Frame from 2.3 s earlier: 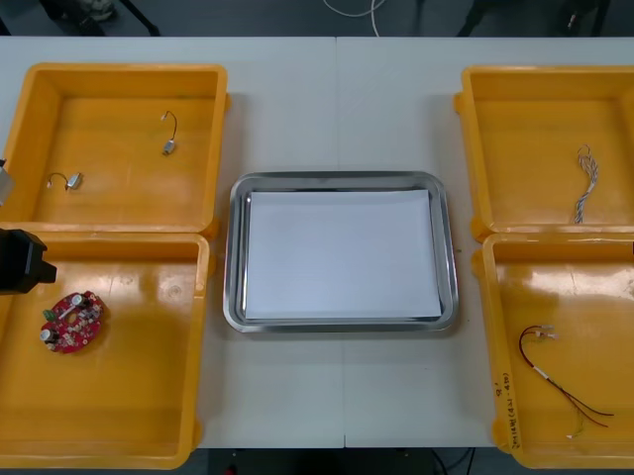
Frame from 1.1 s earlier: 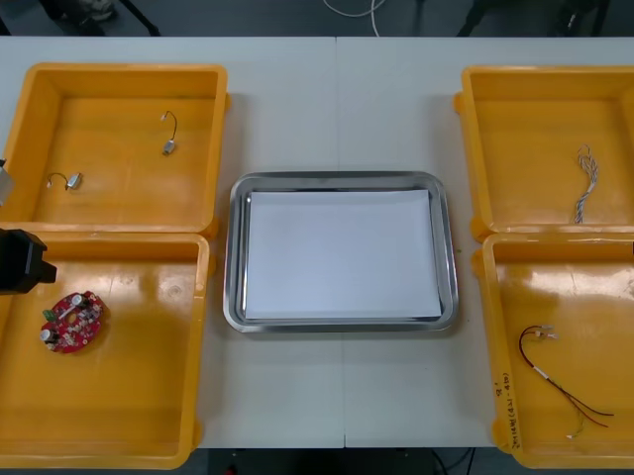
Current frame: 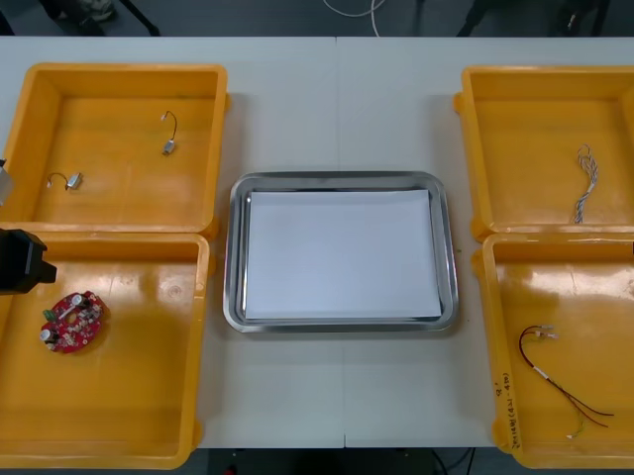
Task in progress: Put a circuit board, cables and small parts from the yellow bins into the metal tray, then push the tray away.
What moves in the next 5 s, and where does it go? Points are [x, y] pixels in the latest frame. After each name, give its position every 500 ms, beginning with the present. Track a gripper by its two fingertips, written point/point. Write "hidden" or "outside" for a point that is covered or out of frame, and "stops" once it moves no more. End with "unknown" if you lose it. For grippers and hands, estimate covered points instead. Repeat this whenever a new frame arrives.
robot's left gripper: [54, 276]/[14, 279] [54, 276]/[14, 279] [54, 276]/[14, 279] [54, 276]/[14, 279] [54, 276]/[14, 279] [53, 284]/[13, 287] [50, 286]/[10, 289] [18, 269]/outside [4, 266]/outside [11, 266]/outside [19, 268]/outside
robot's right gripper: outside outside outside outside outside outside outside [624, 280]/outside [609, 306]/outside [600, 340]/outside [605, 381]/outside

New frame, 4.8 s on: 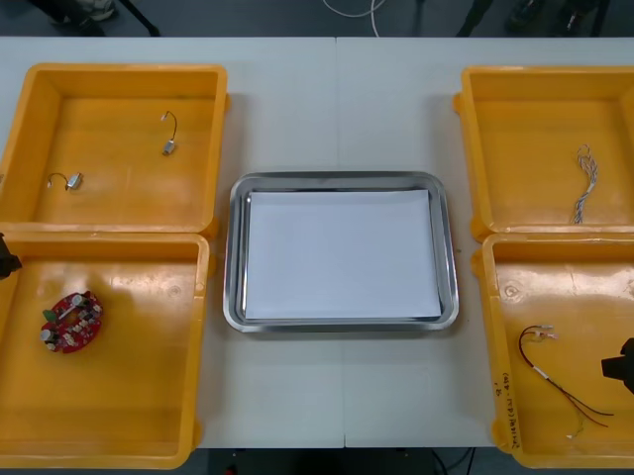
round red circuit board: [72, 323] [72, 323] [72, 323] [72, 323] [72, 323] [72, 323] [71, 330] [60, 337] [47, 321] [79, 287] [151, 265]
robot's left gripper: [17, 265]/outside [30, 270]/outside [47, 282]/[19, 304] [63, 300]/[35, 322] [66, 308]/[39, 330] [58, 314]/[51, 319] [56, 314]/[52, 317] [51, 335]/[46, 338] [22, 312]/[17, 314] [69, 268]/[63, 269] [146, 240]/[141, 239]
robot's right gripper: [603, 367]/outside [611, 387]/outside [612, 396]/outside [559, 394]/[578, 365] [550, 380]/[568, 353] [535, 379]/[553, 353] [528, 381]/[546, 357] [526, 383]/[543, 358] [526, 380]/[543, 356] [534, 367]/[534, 367] [534, 362]/[535, 362]

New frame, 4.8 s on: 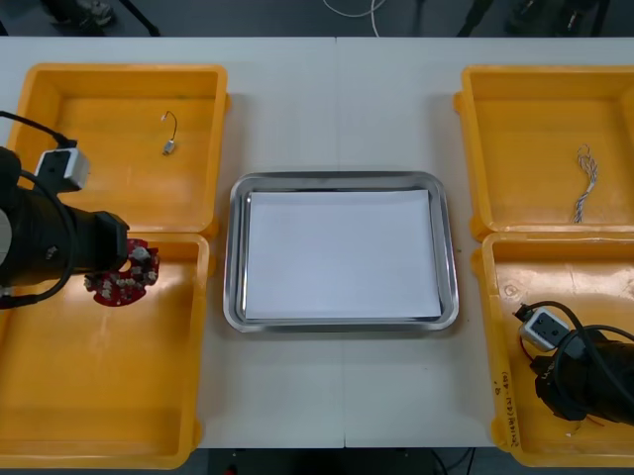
round red circuit board: [122, 271] [190, 259] [242, 259] [270, 271] [278, 279] stops
red, black and yellow wire harness: [555, 376] [570, 372] [594, 361] [625, 331] [630, 287] [595, 270] [561, 261] [548, 251] [547, 247] [539, 248] [499, 251]
robot's left gripper: [116, 250]/[110, 251] [192, 231]/[187, 230] [242, 228]/[237, 226] [270, 243]/[266, 241] [277, 254]/[273, 252] [276, 254]/[272, 252] [277, 254]/[273, 252] [284, 259]/[269, 252] [291, 263]/[264, 250] [277, 242]/[247, 231] [220, 206]/[186, 197]
robot's right gripper: [533, 365]/[533, 364] [551, 362]/[552, 362] [574, 355]/[575, 354] [620, 334]/[621, 333] [626, 287]/[627, 286] [574, 261]/[574, 260] [535, 251]/[535, 250] [519, 239]/[520, 238] [520, 237]/[520, 236] [520, 237]/[520, 237] [488, 241]/[488, 240]

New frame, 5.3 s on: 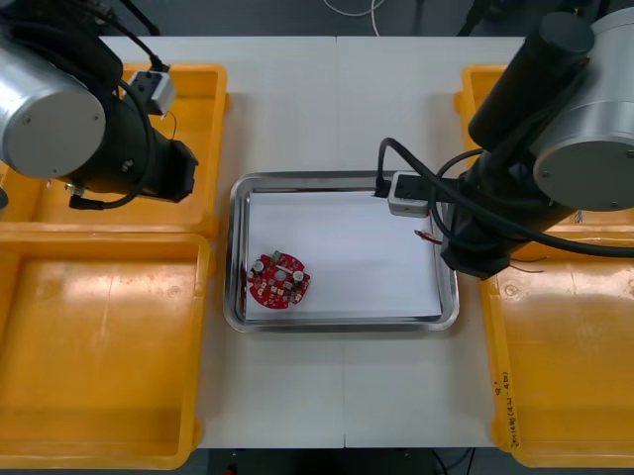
red, black and yellow wire harness: [474, 252] [419, 253] [394, 264] [388, 275] [389, 285] stops
robot's left gripper: [189, 186]/[154, 180] [117, 170]/[80, 172] [97, 167]/[63, 165] [83, 174]/[54, 162] [82, 177]/[54, 166] [86, 182]/[59, 172] [88, 188]/[61, 178] [88, 190]/[61, 181] [87, 189]/[72, 185] [82, 188]/[77, 186] [86, 181]/[80, 179]
robot's right gripper: [448, 247]/[448, 247] [396, 251]/[396, 250] [378, 263]/[378, 262] [368, 275]/[369, 274] [372, 290]/[373, 289] [371, 294]/[378, 264] [370, 293]/[377, 263] [377, 278]/[387, 249] [439, 225]/[456, 199] [481, 166]/[506, 143] [539, 140]/[572, 129]

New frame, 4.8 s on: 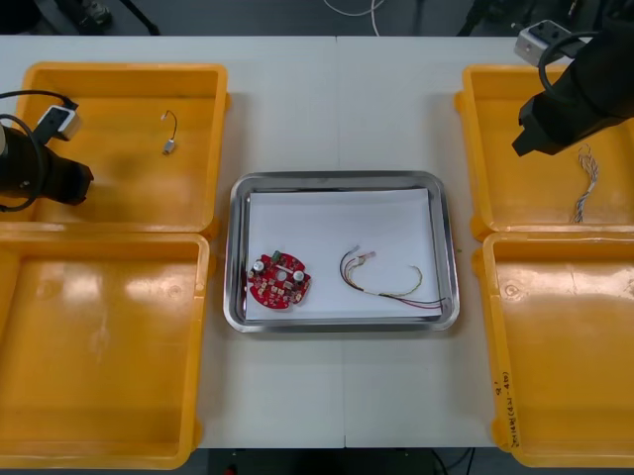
twisted black and white cable: [587, 183] [587, 183] [587, 183] [587, 183] [587, 183] [587, 183] [587, 183] [587, 183] [595, 174] [603, 164] [609, 151]
robot's left gripper: [84, 187]/[79, 185] [88, 173]/[82, 171] [115, 167]/[108, 166] [184, 177]/[177, 177] [250, 198]/[243, 197] [275, 213]/[269, 213] [278, 223]/[272, 223] [292, 220]/[263, 220] [287, 210]/[256, 210] [253, 173]/[220, 177] [192, 148]/[159, 144]
robot's right gripper: [516, 151]/[546, 136] [568, 140]/[603, 133] [590, 146]/[625, 147] [590, 157]/[624, 161] [587, 167]/[618, 174] [582, 178]/[611, 186] [577, 184]/[605, 194] [577, 184]/[599, 193] [588, 188]/[588, 189] [599, 174]/[600, 174] [612, 152]/[613, 152]

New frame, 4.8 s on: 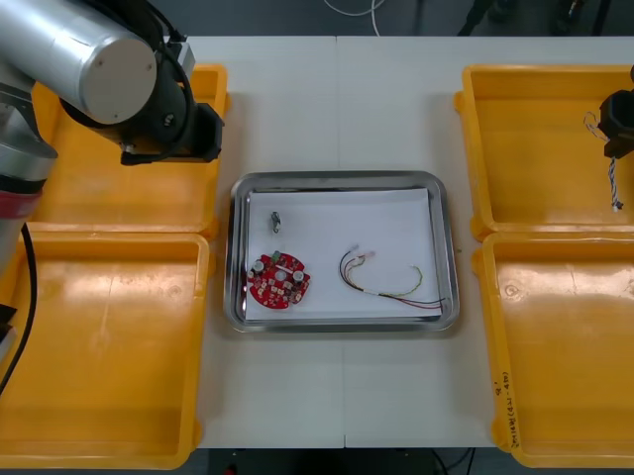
twisted black and white cable: [607, 158] [611, 140] [572, 150] [506, 179] [454, 198] [422, 203] [391, 208] [377, 216] [373, 226] [370, 236] [369, 238]
robot's left gripper: [214, 153]/[180, 152] [181, 136]/[149, 135] [171, 126]/[144, 118] [183, 134]/[156, 129] [185, 144]/[159, 138] [184, 148]/[158, 143] [181, 144]/[176, 142] [179, 148]/[174, 146] [169, 136]/[164, 135] [165, 126]/[159, 124] [191, 122]/[184, 121]
robot's right gripper: [609, 156]/[610, 156] [619, 138]/[620, 138] [583, 123]/[584, 123] [495, 158]/[496, 158] [437, 189]/[437, 189] [390, 192]/[390, 192] [374, 203]/[374, 203] [367, 213]/[368, 212] [367, 225]/[367, 224] [362, 238]/[370, 211] [374, 238]/[381, 211]

